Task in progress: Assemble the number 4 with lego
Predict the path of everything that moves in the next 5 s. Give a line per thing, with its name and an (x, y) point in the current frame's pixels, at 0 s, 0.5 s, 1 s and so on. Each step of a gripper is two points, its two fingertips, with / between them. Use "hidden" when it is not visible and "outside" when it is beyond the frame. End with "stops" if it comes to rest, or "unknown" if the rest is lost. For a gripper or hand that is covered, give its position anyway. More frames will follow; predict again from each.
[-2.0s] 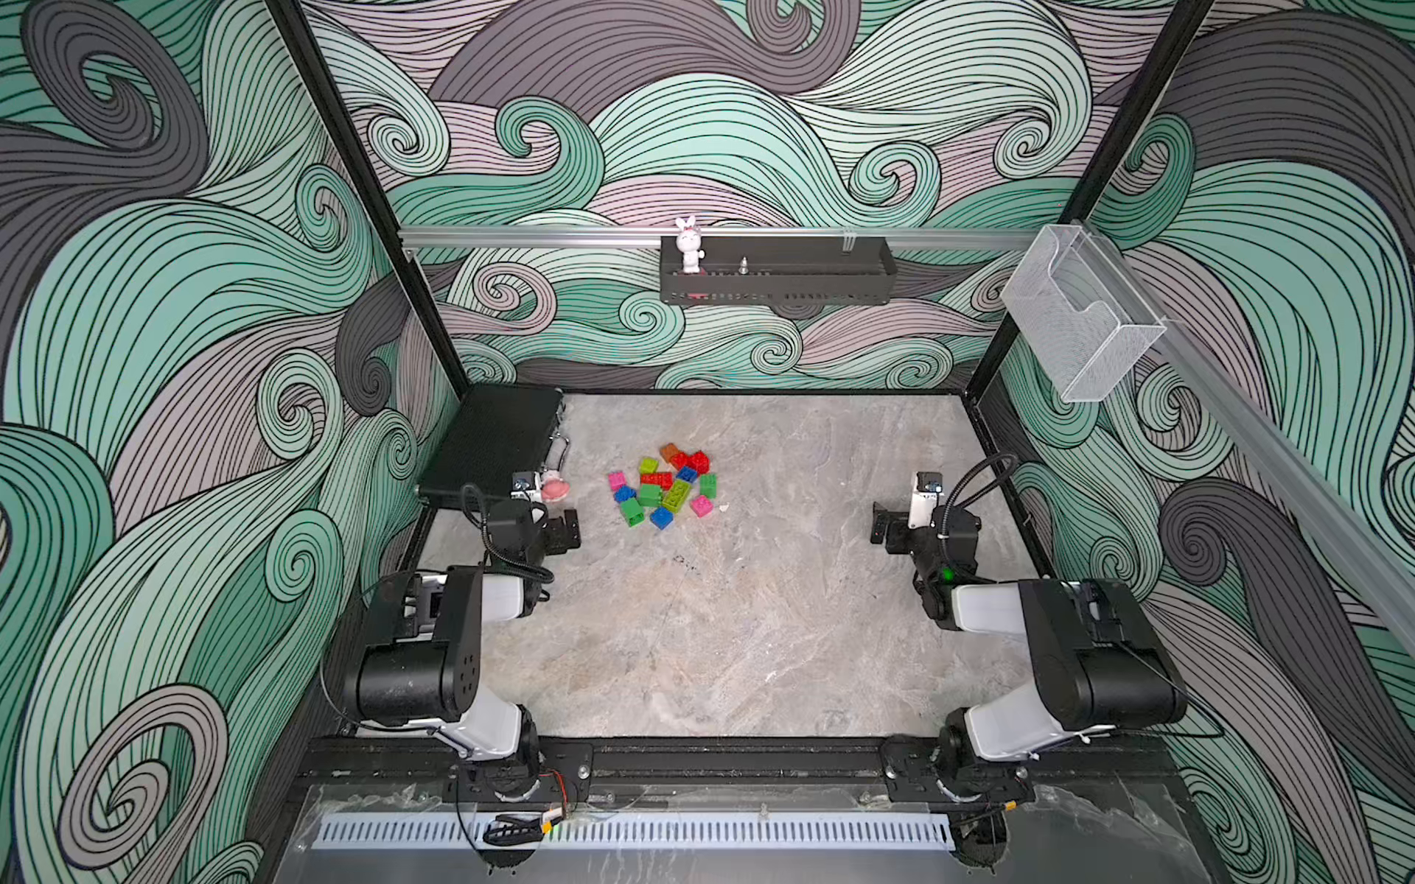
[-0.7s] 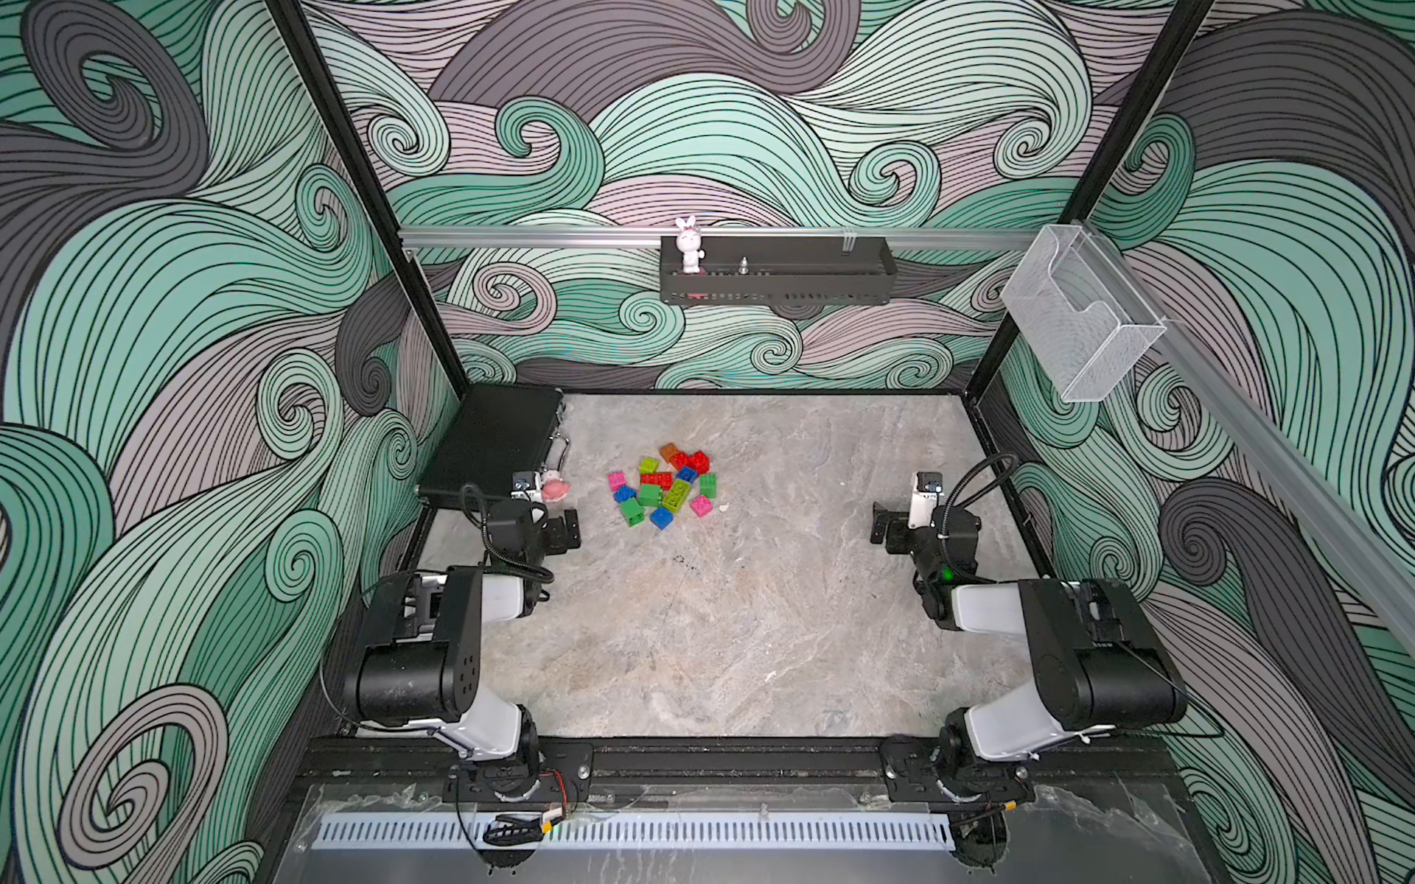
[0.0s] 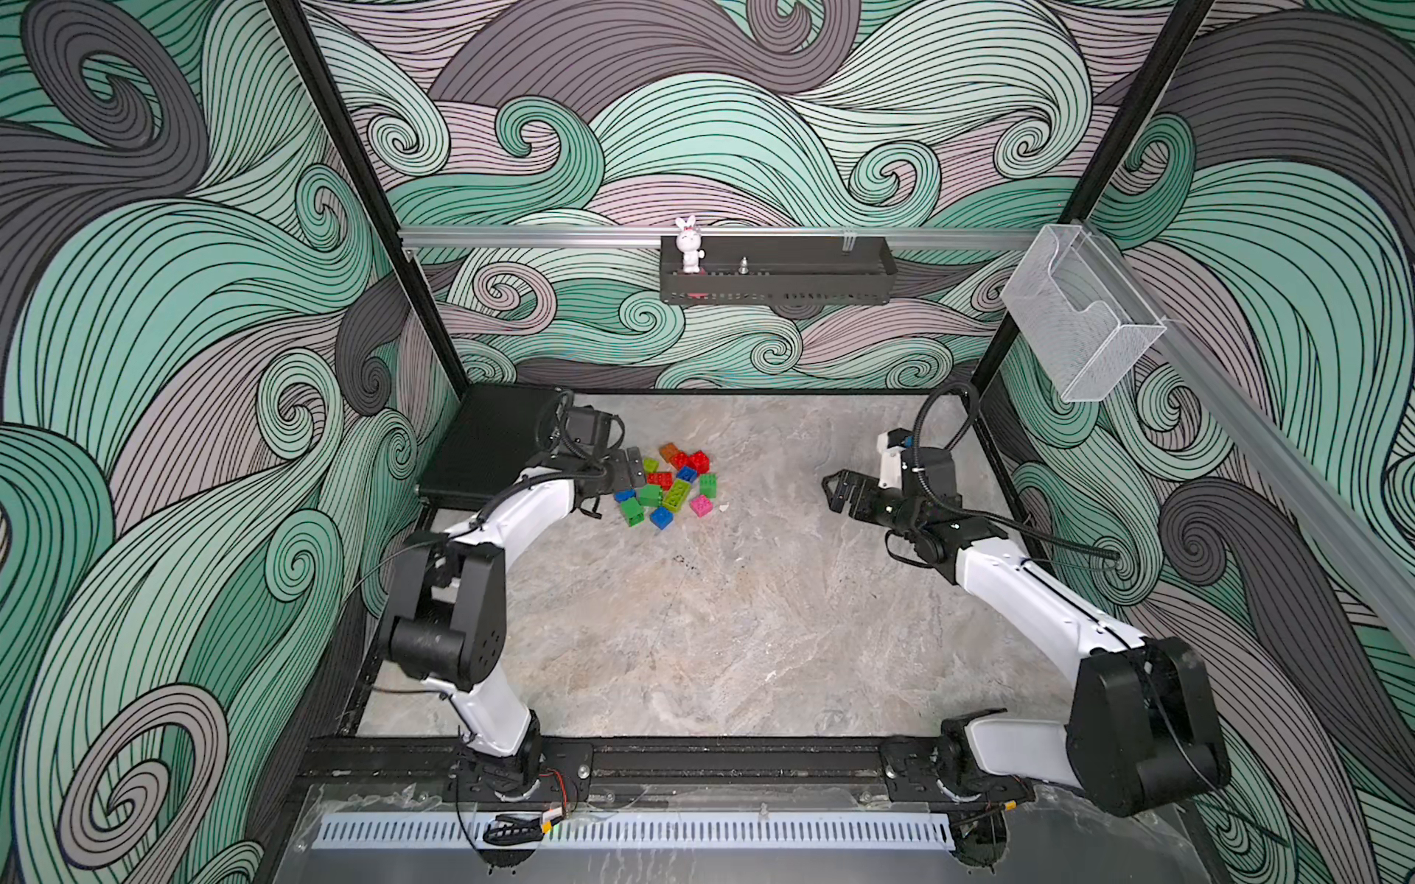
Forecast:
small lime brick: (648, 466) (648, 466) (648, 466) (648, 466) hidden hidden hidden hidden (723, 579) hidden hidden
small pink brick: (701, 506) (701, 506) (701, 506) (701, 506) (701, 506) (704, 507) (716, 511) (727, 513) (734, 515) hidden hidden
long lime brick: (677, 495) (677, 495) (677, 495) (677, 495) (677, 495) (681, 498) (699, 512) (713, 519) (721, 524) hidden hidden
robot's left gripper: (587, 480)/(636, 468) (618, 452)/(650, 446) (638, 459)/(660, 458) (644, 463)/(665, 465) (652, 464)/(668, 469) (655, 465)/(668, 470) (680, 517)/(694, 523) (712, 566)/(730, 579) (651, 526)/(705, 546) (565, 535)/(626, 529) (559, 536)/(620, 528)
robot's right gripper: (824, 481)/(869, 492) (807, 508)/(851, 518) (815, 512)/(861, 519) (816, 515)/(864, 521) (817, 518)/(865, 524) (817, 518)/(864, 524) (811, 521)/(857, 525) (785, 539)/(828, 535) (740, 587)/(777, 563) (713, 596)/(734, 571) (716, 590)/(731, 572)

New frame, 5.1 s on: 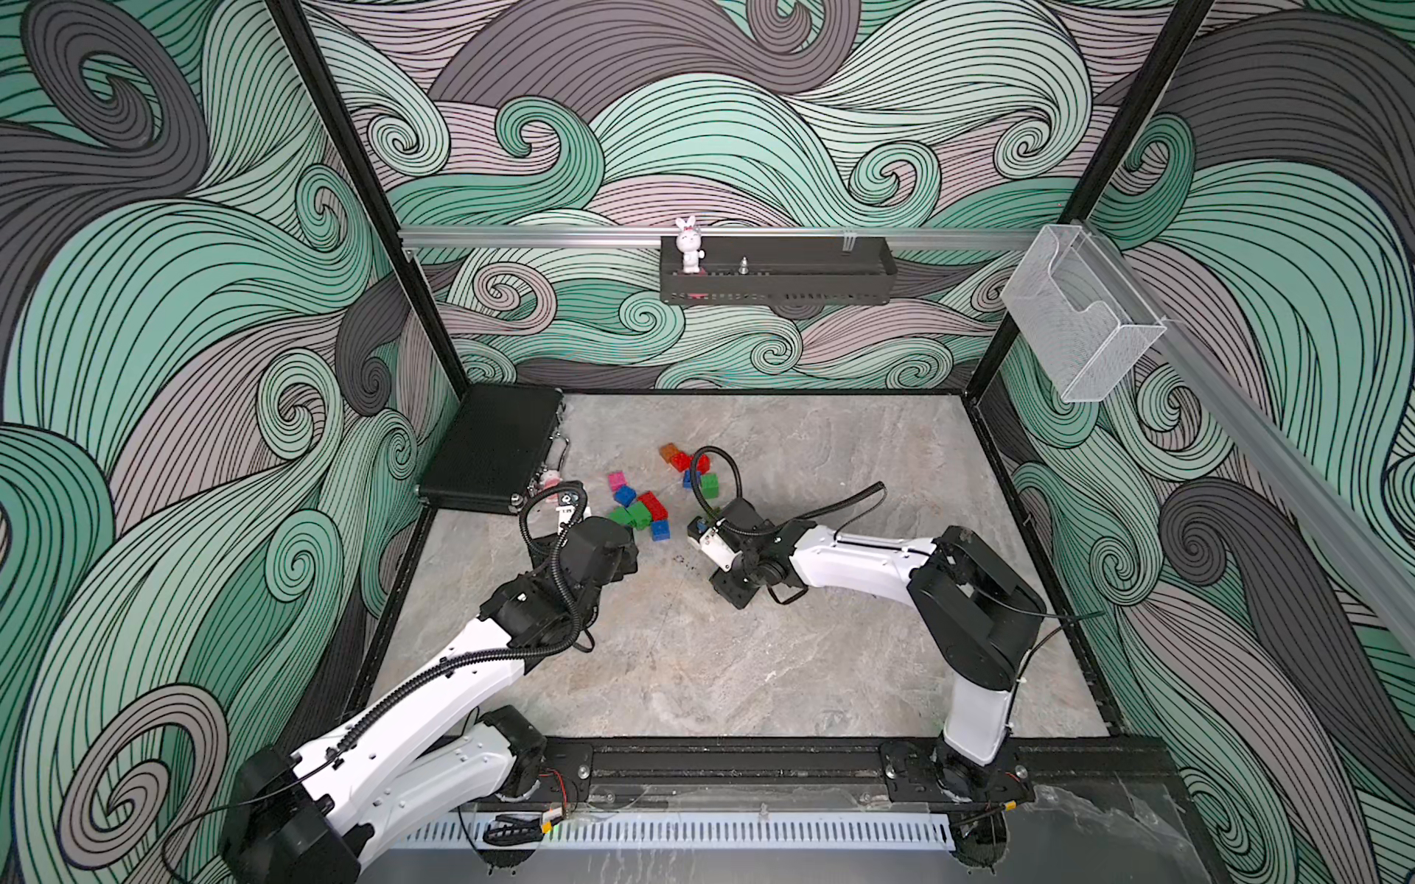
small pink brick: hidden hidden hidden (734, 515) hidden hidden (741, 523) (776, 548) hidden hidden (781, 568)
robot's left gripper: (558, 536)/(619, 528) (557, 539)/(618, 530) (558, 543)/(618, 531) (568, 545)/(627, 535) (573, 547)/(632, 538) (572, 547)/(631, 538) (577, 549)/(636, 541) (610, 550)/(666, 550) (629, 547)/(683, 549) stops
robot's right gripper: (717, 590)/(731, 573) (713, 583)/(723, 571) (723, 559)/(734, 548) (726, 498)/(738, 491) (730, 507)/(742, 499) (726, 508)/(738, 500) (741, 515)/(754, 507) (774, 544)/(788, 538) (781, 554)/(797, 550) stops

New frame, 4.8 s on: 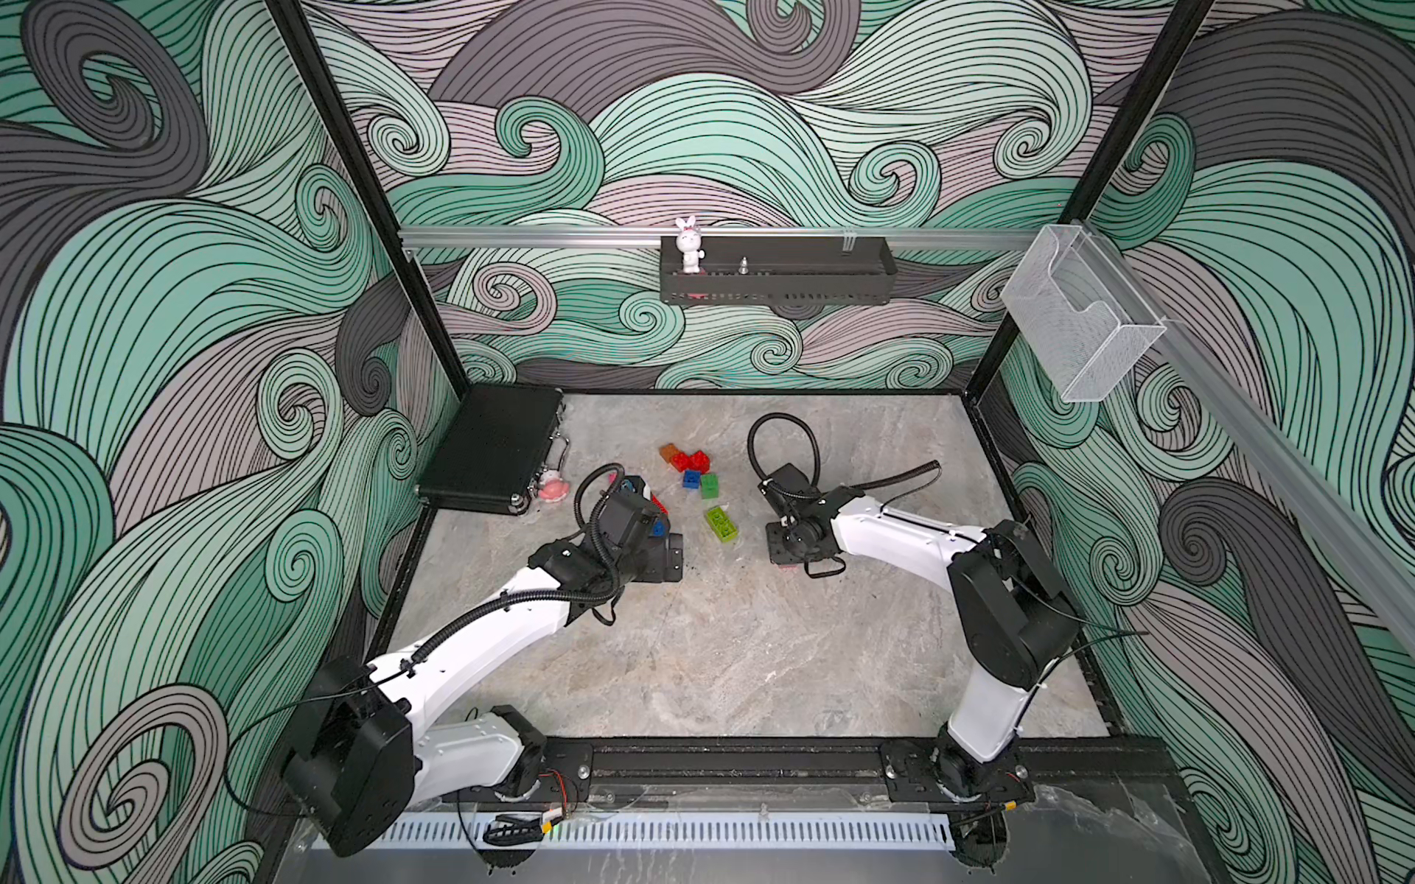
small pink brick: (787, 561) (770, 583) (767, 586) (767, 586) (767, 586) (767, 586) (767, 586) (767, 586) hidden hidden hidden
small blue brick: (659, 530) (659, 530) hidden hidden hidden hidden hidden (723, 597) hidden hidden hidden
robot's left gripper: (625, 547)/(680, 549) (624, 548)/(680, 550) (620, 546)/(675, 546) (648, 535)/(690, 535) (652, 533)/(675, 533) (670, 551)/(686, 554) (712, 593)/(728, 607) (664, 565)/(707, 590) (556, 550)/(616, 540) (547, 559)/(607, 548) (548, 561)/(608, 550)
robot's right gripper: (779, 551)/(796, 550) (759, 575)/(776, 571) (738, 568)/(788, 558) (779, 538)/(834, 534) (792, 539)/(846, 535) (794, 546)/(847, 538) (776, 570)/(823, 549) (746, 602)/(779, 570) (716, 613)/(736, 591) stops

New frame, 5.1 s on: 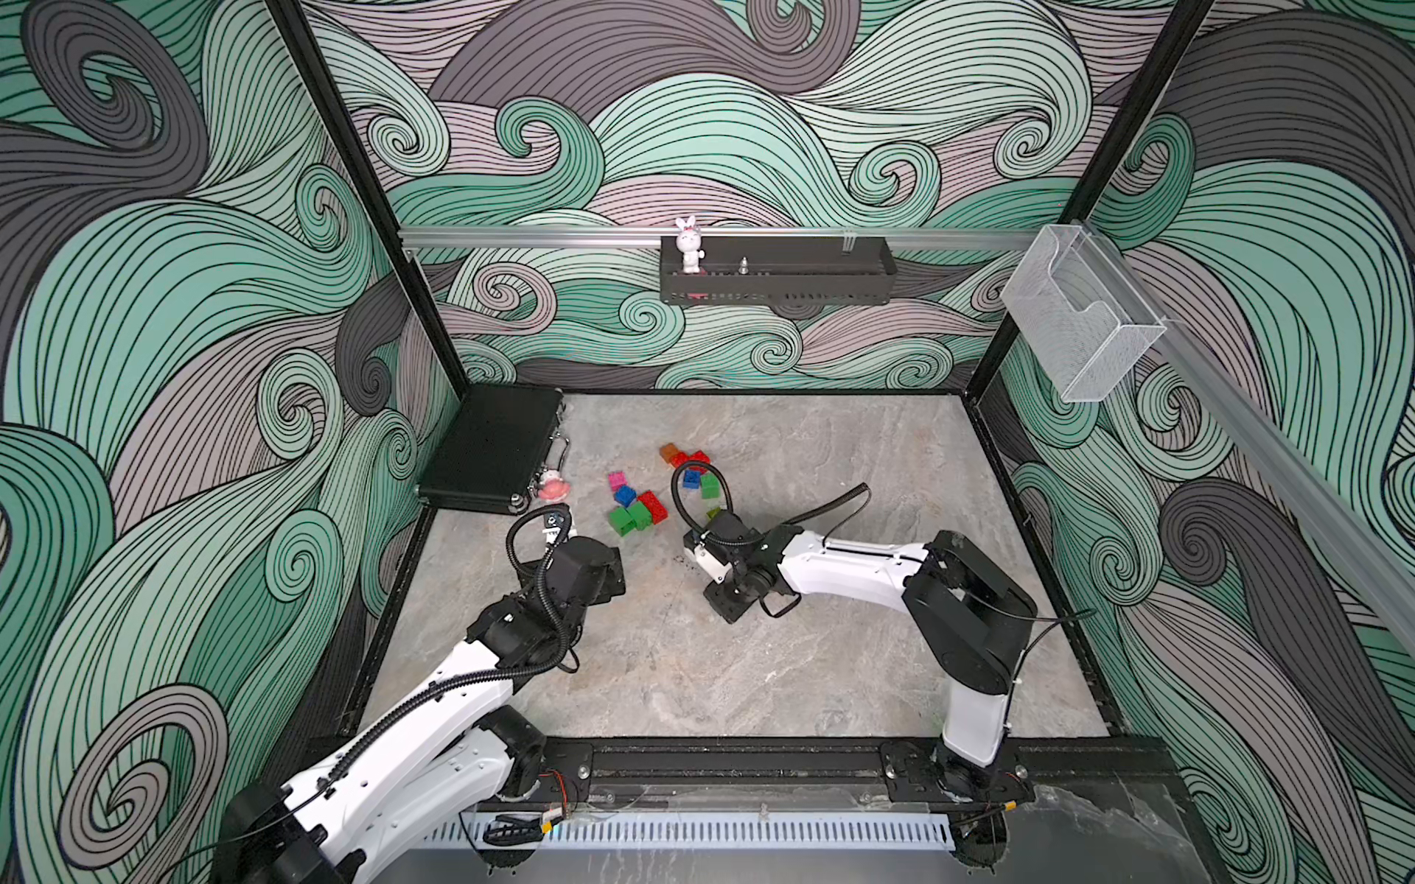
small blue brick: hidden (785, 546) (778, 575) (776, 577) hidden hidden hidden hidden hidden hidden hidden
robot's left gripper: (550, 562)/(610, 551) (641, 554)/(694, 551) (698, 581)/(748, 578) (701, 587)/(751, 582) (703, 588)/(752, 582) (703, 588)/(753, 582) (703, 588)/(752, 582) (702, 588)/(751, 582) (686, 593)/(735, 586) stops
robot's right gripper: (715, 605)/(726, 593) (776, 550)/(791, 545) (771, 578)/(785, 577) (767, 576)/(782, 575) (762, 570)/(777, 568) (760, 567)/(775, 565) (762, 570)/(777, 566) (760, 573)/(776, 567) stops

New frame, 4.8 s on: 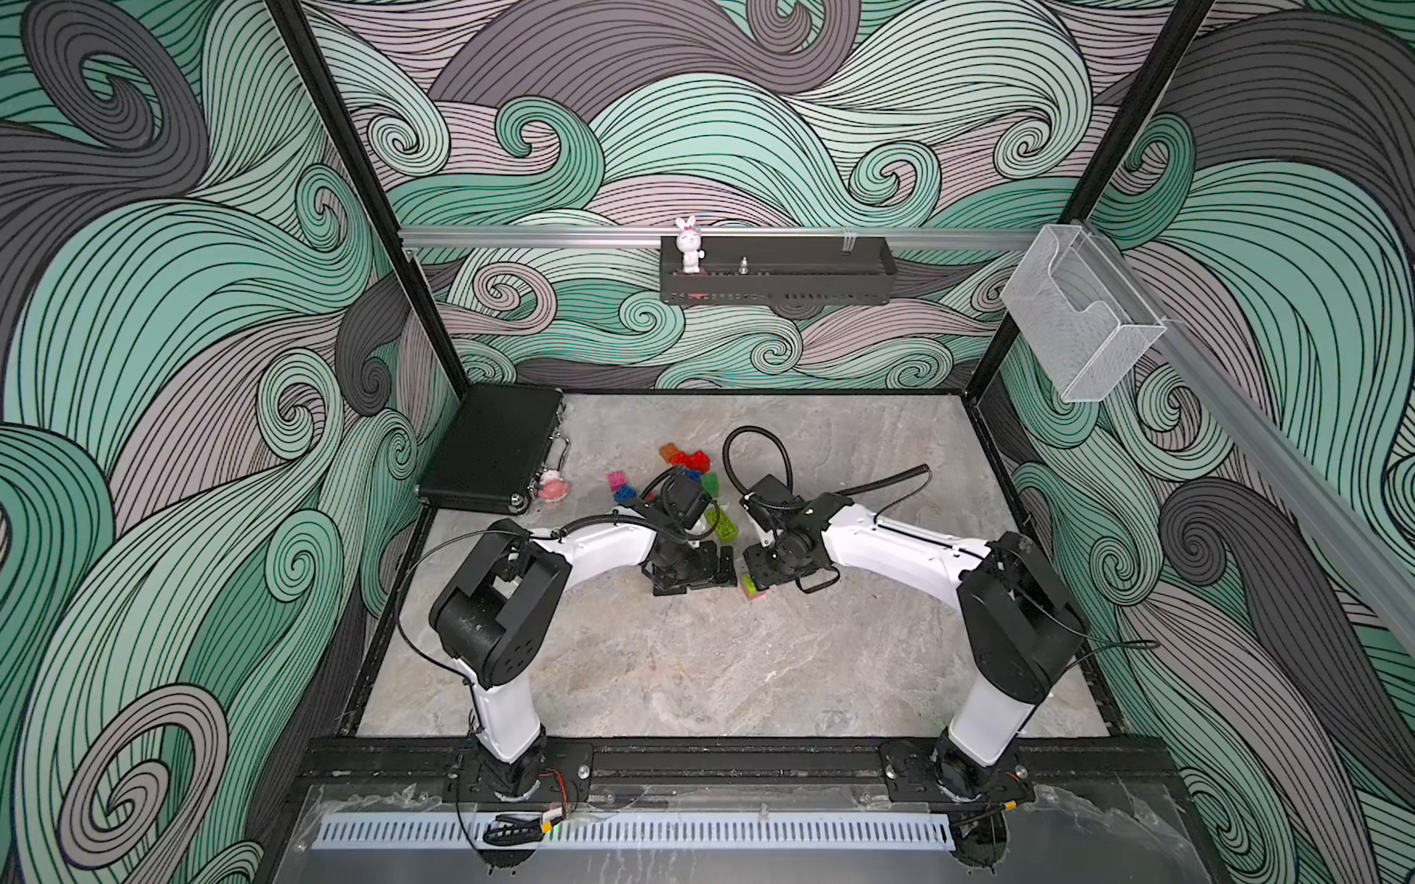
long lime brick: (721, 524) (721, 524) (721, 524) (721, 524) (721, 529) (710, 539) (693, 544) (677, 544) (612, 588) (639, 570) (635, 566)
robot's left gripper: (687, 591)/(737, 584) (655, 561)/(706, 552) (593, 569)/(645, 548) (598, 571)/(648, 549) (659, 546)/(698, 530) (688, 543)/(715, 529) (695, 544)/(706, 538) (669, 540)/(679, 537) (603, 585)/(614, 588) (620, 563)/(648, 575) (622, 540)/(674, 541)
robot's right gripper: (753, 577)/(782, 568) (735, 566)/(767, 548) (712, 553)/(739, 531) (721, 541)/(736, 530) (729, 554)/(739, 542) (710, 562)/(715, 546) (700, 558)/(706, 541) (703, 566)/(722, 522) (800, 520)/(853, 506) (814, 522)/(868, 511) (822, 519)/(878, 510)

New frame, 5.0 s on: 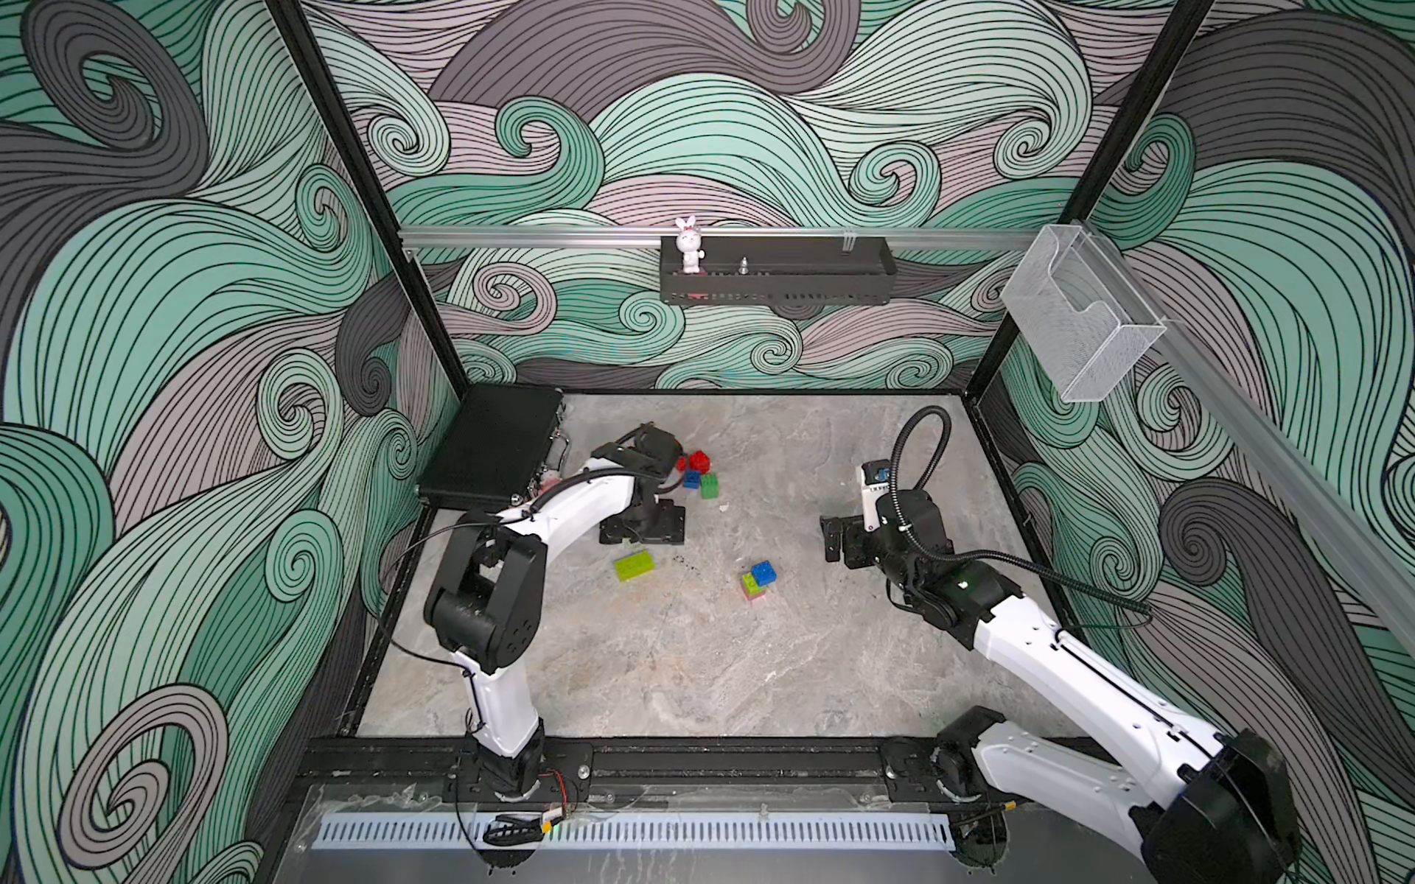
long lime brick: (634, 566) (634, 566) (639, 570) hidden hidden hidden hidden (668, 559) (706, 566) (737, 579) (741, 586)
robot's left gripper: (622, 540)/(674, 541) (623, 548)/(668, 534) (623, 571)/(667, 553) (647, 595)/(695, 587) (626, 592)/(671, 594) (639, 583)/(663, 583) (638, 579)/(657, 582) (643, 576)/(657, 579) (699, 569)/(711, 579) (728, 590)/(736, 604) (722, 588)/(731, 602)
robot's right gripper: (822, 519)/(878, 510) (825, 524)/(881, 514) (827, 523)/(884, 512) (820, 521)/(875, 511) (814, 522)/(868, 512) (814, 522)/(868, 512) (813, 521)/(868, 511) (809, 524)/(863, 513) (794, 546)/(834, 540) (780, 563)/(798, 559) (771, 563)/(778, 562)

